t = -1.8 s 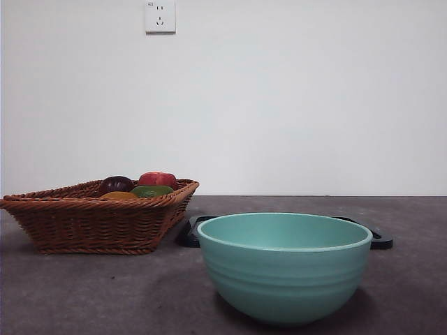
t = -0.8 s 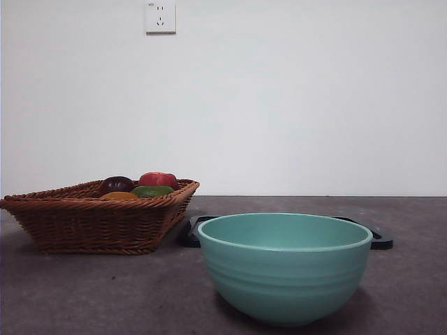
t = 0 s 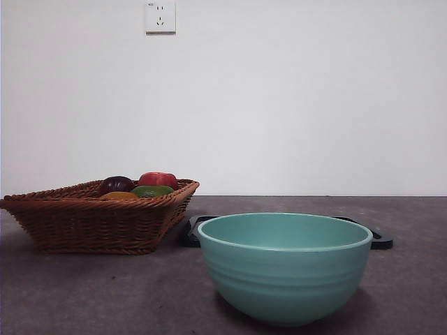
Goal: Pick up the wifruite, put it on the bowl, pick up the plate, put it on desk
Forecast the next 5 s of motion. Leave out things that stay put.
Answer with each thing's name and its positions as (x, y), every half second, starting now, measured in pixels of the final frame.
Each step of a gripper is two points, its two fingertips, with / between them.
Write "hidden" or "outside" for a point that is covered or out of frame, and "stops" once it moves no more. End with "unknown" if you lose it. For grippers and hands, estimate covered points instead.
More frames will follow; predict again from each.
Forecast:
orange fruit: (119, 209) (119, 209) (119, 209) (119, 209) (119, 209) (119, 209) (119, 209) (119, 209) (110, 198) (106, 113) (190, 86)
left gripper: outside outside outside outside outside (26, 81)/(93, 51) (79, 158)/(143, 149) (89, 206)/(151, 203) (88, 199)/(136, 202) (83, 111)/(137, 119) (158, 89)/(232, 91)

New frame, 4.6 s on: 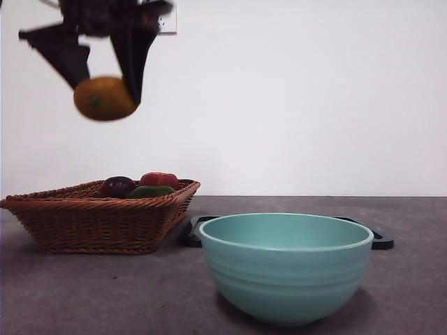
orange fruit: (105, 98) (204, 84) (274, 174) (288, 256) (285, 269) stops
left gripper: (82, 96)/(138, 105) (170, 88)/(247, 89) (239, 177)/(321, 184) (248, 251)/(337, 257) (239, 166)/(336, 162) outside outside outside outside outside outside
right gripper: outside outside outside outside outside outside outside outside outside (390, 68)/(446, 114) (347, 161)/(409, 189)

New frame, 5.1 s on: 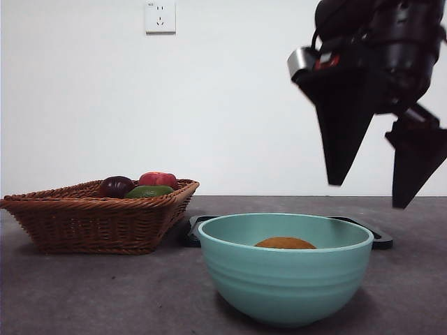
orange fruit: (285, 269) (285, 269) (278, 268) (272, 172) (263, 170) (272, 209) hidden hidden hidden hidden hidden
teal bowl: (285, 268) (285, 268) (283, 270) (273, 179) (262, 170) (271, 209) stops
right gripper: (335, 185)/(399, 208) (326, 236)/(378, 247) (321, 255)/(340, 254) (309, 166)/(317, 163) (294, 159)/(300, 157) (301, 179)/(312, 179) (295, 69)/(337, 81) outside outside outside outside

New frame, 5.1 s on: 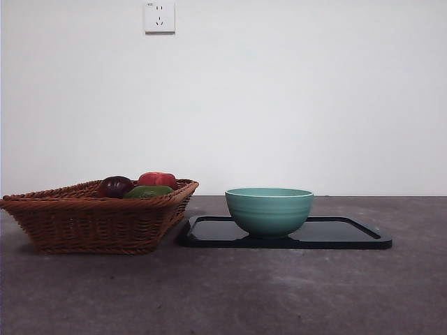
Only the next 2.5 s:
left gripper: outside (200, 82)/(282, 51) (237, 146)/(303, 136) (249, 194)/(310, 193) (247, 211)/(291, 212) (254, 165)/(291, 172)

